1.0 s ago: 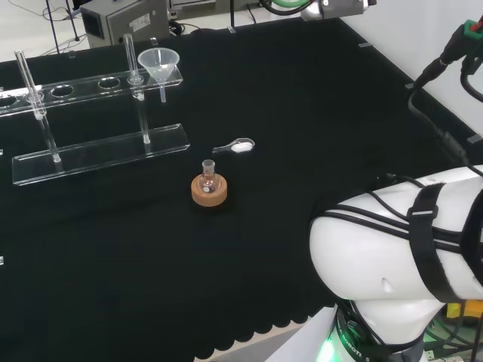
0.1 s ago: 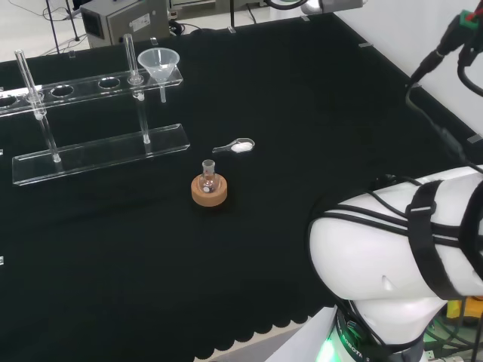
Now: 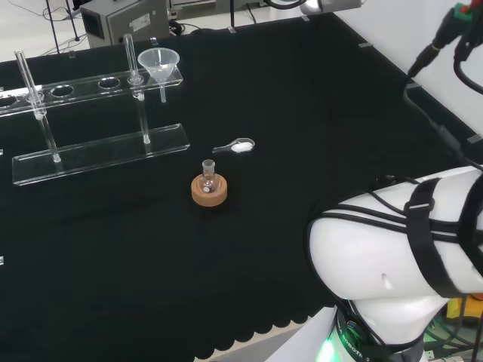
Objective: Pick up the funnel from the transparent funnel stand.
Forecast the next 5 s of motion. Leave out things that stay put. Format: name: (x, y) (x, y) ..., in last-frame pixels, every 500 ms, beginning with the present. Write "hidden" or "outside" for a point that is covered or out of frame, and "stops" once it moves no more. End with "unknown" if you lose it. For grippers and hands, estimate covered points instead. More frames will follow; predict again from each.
robot's hand: outside outside outside outside (179, 11) (164, 29) (152, 37) (144, 48) (142, 50) (140, 51) (141, 55)

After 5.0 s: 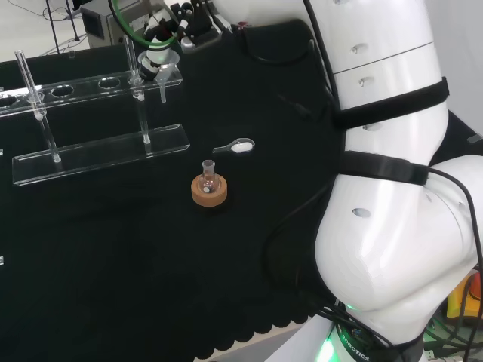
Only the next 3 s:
translucent plastic funnel: (159, 66) (159, 66) (160, 67) (161, 66) (165, 72) (159, 38) (163, 12)
robot's hand: (141, 54) (143, 57) (145, 62) (147, 57) (153, 69) (146, 37) (150, 1)

